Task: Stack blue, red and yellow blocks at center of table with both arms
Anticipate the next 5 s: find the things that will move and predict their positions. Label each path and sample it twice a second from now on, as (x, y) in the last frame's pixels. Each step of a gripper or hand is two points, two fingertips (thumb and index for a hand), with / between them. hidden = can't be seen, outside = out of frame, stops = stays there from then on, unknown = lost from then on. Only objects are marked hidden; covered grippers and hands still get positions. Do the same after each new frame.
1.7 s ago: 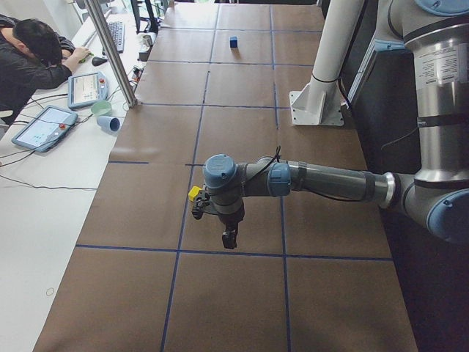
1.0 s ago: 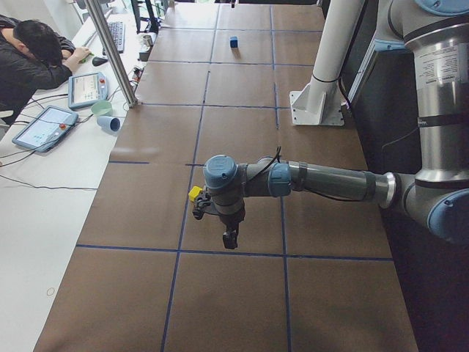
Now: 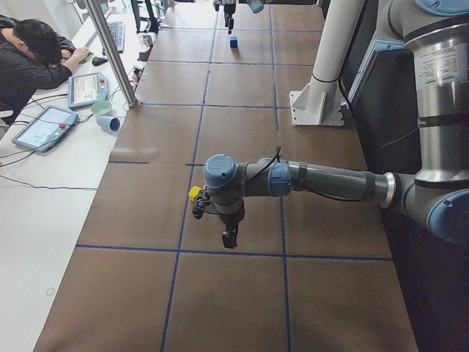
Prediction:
blue block: (234, 42) (234, 42) (232, 46) (228, 59) (224, 73) (225, 89) (226, 102) stops
human hand on the left: (83, 51)/(91, 53) (73, 51)/(81, 54) (67, 51)/(74, 55) (66, 52)/(74, 54) stops
human hand on the right: (64, 54)/(62, 58) (63, 62)/(64, 68) (62, 66)/(64, 72) (62, 62)/(64, 67) (62, 58)/(64, 63) stops
robot's left gripper: (234, 245)/(240, 221) (234, 245)/(240, 221) (234, 245)/(240, 221) (234, 245)/(240, 220) (234, 245)/(240, 220) (234, 244)/(240, 220) (234, 244)/(240, 220) (233, 243)/(240, 219) (232, 242)/(239, 218) (219, 232)/(227, 209) (200, 218)/(213, 197)
robot's right gripper: (230, 37)/(227, 30) (234, 42)/(230, 35) (235, 45)/(232, 39) (227, 49)/(226, 45) (222, 73)/(223, 68) (224, 99)/(225, 93) (226, 107)/(228, 101) (224, 107)/(226, 97) (208, 86)/(210, 77) (199, 48)/(198, 40) (216, 16)/(212, 10)

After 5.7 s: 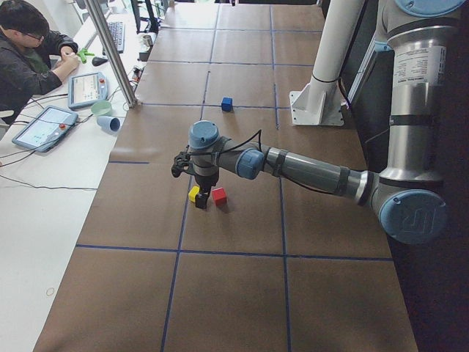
red block: (219, 196) (219, 196) (219, 196) (219, 196) (219, 197) (222, 174) (226, 140) (229, 105) (229, 102) (229, 98) (228, 96)
robot's left gripper: (206, 205)/(211, 184) (216, 199)/(211, 180) (217, 201)/(212, 184) (220, 202)/(216, 185) (222, 206)/(218, 192) (221, 192)/(219, 182) (227, 147)/(227, 138) (230, 111)/(231, 104) (225, 99)/(226, 92) (227, 100)/(229, 94) (228, 101)/(230, 95)

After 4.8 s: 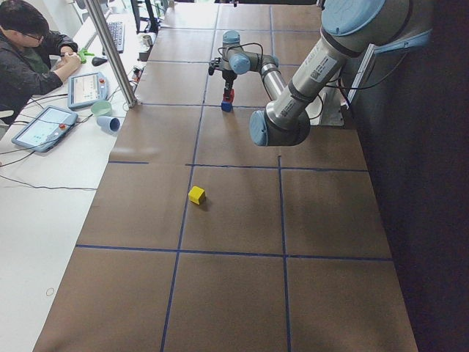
robot's left gripper: (228, 101)/(229, 94) (228, 101)/(230, 95) (227, 102)/(229, 95) (225, 102)/(227, 95) (225, 103)/(227, 96) (223, 102)/(227, 92) (210, 101)/(215, 90) (188, 139)/(197, 126) (180, 194)/(192, 178) (179, 208)/(190, 191) (182, 203)/(192, 186)

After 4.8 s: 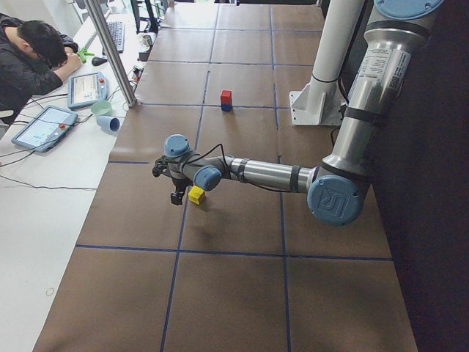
yellow block: (196, 195) (196, 195) (197, 194) (196, 187) (193, 166) (202, 131) (217, 89) (221, 87) stops
robot's left gripper: (181, 204)/(191, 187) (186, 201)/(196, 185) (193, 202)/(202, 186) (197, 197)/(204, 187) (192, 172)/(198, 163) (202, 128)/(205, 120) (218, 95)/(219, 88) (222, 92)/(223, 85) stops

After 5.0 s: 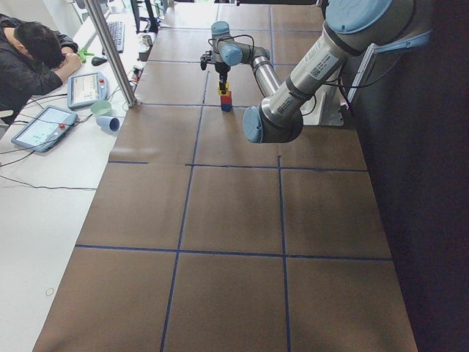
human hand on the left: (67, 56)/(75, 54) (67, 56)/(75, 54) (67, 56)/(75, 54) (67, 56)/(75, 54) (67, 56)/(74, 54) (66, 56)/(74, 54) (33, 45)/(34, 40) (10, 38)/(8, 31) stops
human hand on the right: (63, 55)/(65, 59) (63, 55)/(65, 59) (63, 55)/(65, 59) (63, 55)/(65, 59) (58, 59)/(59, 65) (52, 64)/(54, 70) (52, 65)/(55, 71) stops
robot's left gripper: (224, 94)/(225, 88) (225, 95)/(226, 88) (226, 95)/(227, 88) (227, 95)/(228, 87) (226, 94)/(227, 82) (219, 101)/(223, 89) (193, 150)/(203, 135) (191, 220)/(203, 198) (211, 248)/(219, 224) (217, 256)/(224, 231) (219, 257)/(225, 232)

